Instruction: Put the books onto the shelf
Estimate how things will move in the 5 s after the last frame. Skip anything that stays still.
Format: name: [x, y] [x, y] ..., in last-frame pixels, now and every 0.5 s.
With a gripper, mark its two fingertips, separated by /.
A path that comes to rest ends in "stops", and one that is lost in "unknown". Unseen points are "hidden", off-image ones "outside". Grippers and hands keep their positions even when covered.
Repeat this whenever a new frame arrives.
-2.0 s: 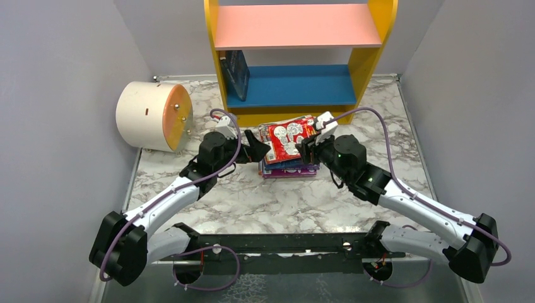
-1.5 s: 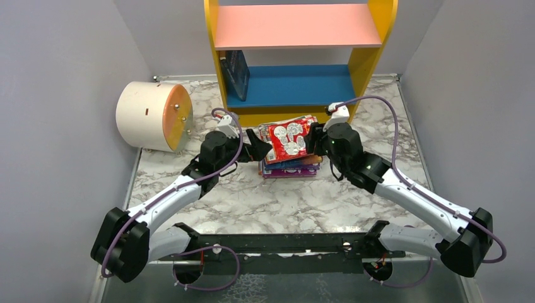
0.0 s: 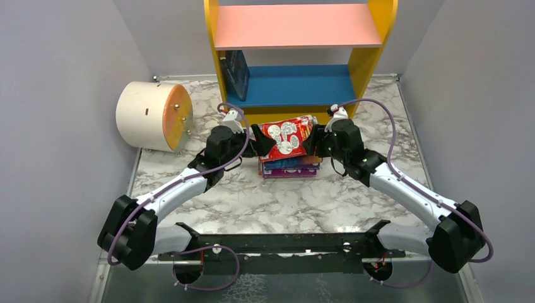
red book: [286, 138] [279, 137] [276, 130] [277, 118] [276, 113] [274, 112] [270, 110] [267, 97] [264, 85] [263, 74] [267, 67]
robot's left gripper: [257, 141]/[276, 141] [254, 142]/[272, 141] [257, 134]/[259, 134] [258, 115]/[260, 115] [259, 113]/[261, 112] [257, 109]/[260, 108] [255, 109]/[258, 108] [240, 105]/[257, 99] [205, 116]/[226, 109] [204, 126]/[225, 120] [205, 132]/[226, 126]
robot's right gripper: [302, 143]/[314, 143] [297, 142]/[308, 141] [293, 139]/[304, 138] [303, 129]/[317, 121] [278, 144]/[290, 131] [267, 135]/[279, 122] [271, 126]/[272, 125] [276, 120]/[279, 118] [269, 102]/[272, 101] [270, 96]/[273, 96] [265, 87]/[268, 87]

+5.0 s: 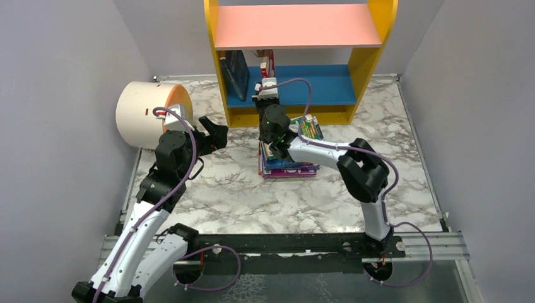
red book: [267, 67] [262, 64] [258, 63] [254, 63] [250, 63] [248, 63] [246, 66] [246, 68] stops
robot's left gripper: [205, 132]/[226, 126] [205, 136]/[226, 130] [206, 140]/[226, 135] [205, 141]/[226, 135] [205, 141]/[226, 136] [205, 141]/[226, 135] [205, 141]/[226, 135] [205, 141]/[225, 135] [205, 141]/[225, 135] [205, 142]/[226, 137] [219, 137]/[239, 132]
robot's right gripper: [265, 87]/[268, 86] [259, 80]/[262, 80] [255, 75]/[257, 75] [251, 73]/[254, 73] [246, 74]/[248, 74] [243, 75]/[247, 74] [238, 77]/[244, 76] [237, 78]/[245, 76] [240, 87]/[248, 85] [242, 93]/[251, 91] [264, 93]/[275, 92]

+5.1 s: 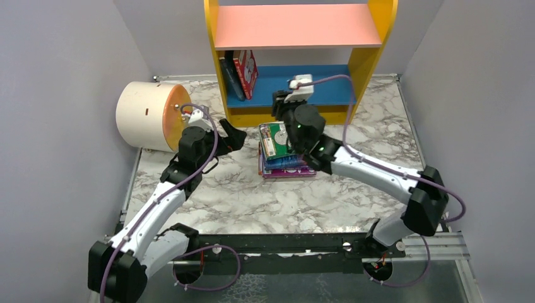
green book: [292, 137] [292, 137] [292, 137] [289, 138] [286, 138] [283, 139] [279, 136] [275, 131] [270, 127] [271, 127] [274, 128]
robot's left gripper: [226, 137]/[245, 132] [249, 142]/[265, 137] [257, 142]/[273, 137] [260, 141]/[276, 136] [260, 142]/[276, 137] [261, 141]/[274, 137] [259, 134]/[262, 133] [253, 117]/[257, 116] [253, 121]/[257, 120] [254, 121]/[258, 120] [256, 124]/[260, 123]
robot's right gripper: [275, 92]/[285, 91] [309, 111]/[322, 112] [304, 120]/[316, 121] [304, 125]/[316, 126] [302, 128]/[313, 129] [295, 132]/[305, 131] [297, 130]/[308, 128] [284, 142]/[295, 134] [276, 148]/[289, 137] [267, 151]/[279, 138] [264, 139]/[275, 129]

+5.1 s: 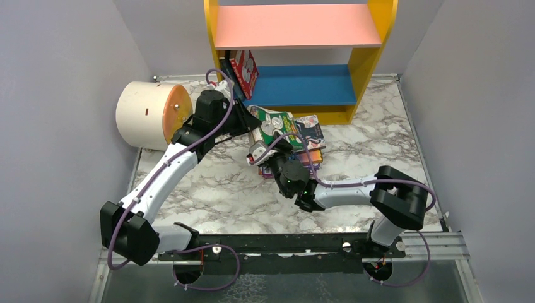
green book: [275, 128] [272, 111] [269, 95] [268, 80] [267, 71] [262, 67] [259, 67] [257, 67] [255, 67] stops
robot's left gripper: [256, 123]/[260, 122] [247, 117]/[264, 112] [215, 121]/[237, 114] [215, 134]/[236, 128] [217, 136]/[238, 131] [217, 137]/[237, 132] stops
robot's right gripper: [267, 137]/[275, 130] [277, 132]/[282, 129] [278, 115]/[284, 113] [272, 101]/[277, 99] [269, 87]/[274, 86] [261, 81]/[265, 80] [255, 74]/[260, 74] [255, 69]/[260, 69] [254, 69]/[259, 69] [252, 70]/[257, 70] [248, 75]/[255, 74]

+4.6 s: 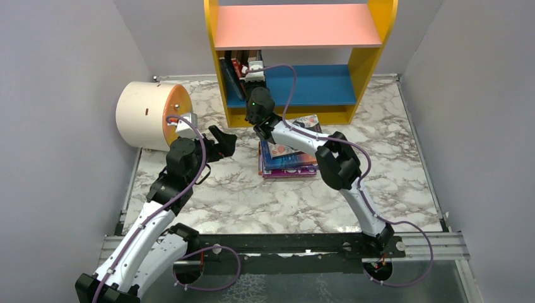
robot's right gripper: [252, 70]/[257, 70] [248, 76]/[255, 75] [243, 79]/[253, 77] [244, 82]/[254, 80] [242, 85]/[253, 84] [242, 85]/[253, 83] [251, 84]/[262, 83] [268, 79]/[279, 78] [265, 90]/[277, 88] stops

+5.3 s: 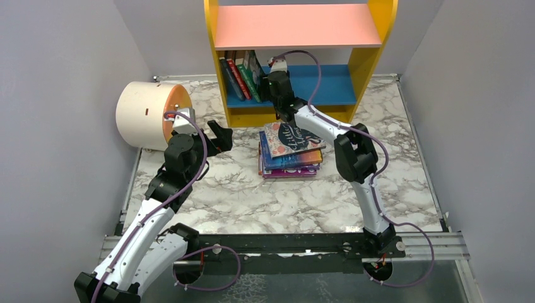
robot's left gripper: [206, 134]/[231, 129] [206, 134]/[230, 130] [206, 135]/[230, 130] [215, 135]/[239, 130] [239, 143]/[259, 141] [242, 142]/[262, 140] [230, 141]/[253, 139] [224, 143]/[247, 140] stops
robot's right gripper: [264, 87]/[277, 86] [262, 86]/[275, 84] [265, 87]/[278, 86] [289, 96]/[304, 95] [310, 112]/[325, 113] [300, 107]/[314, 107] [280, 91]/[293, 89] [270, 82]/[283, 80] [262, 79]/[274, 76] [261, 78]/[274, 76] [272, 83]/[285, 82]

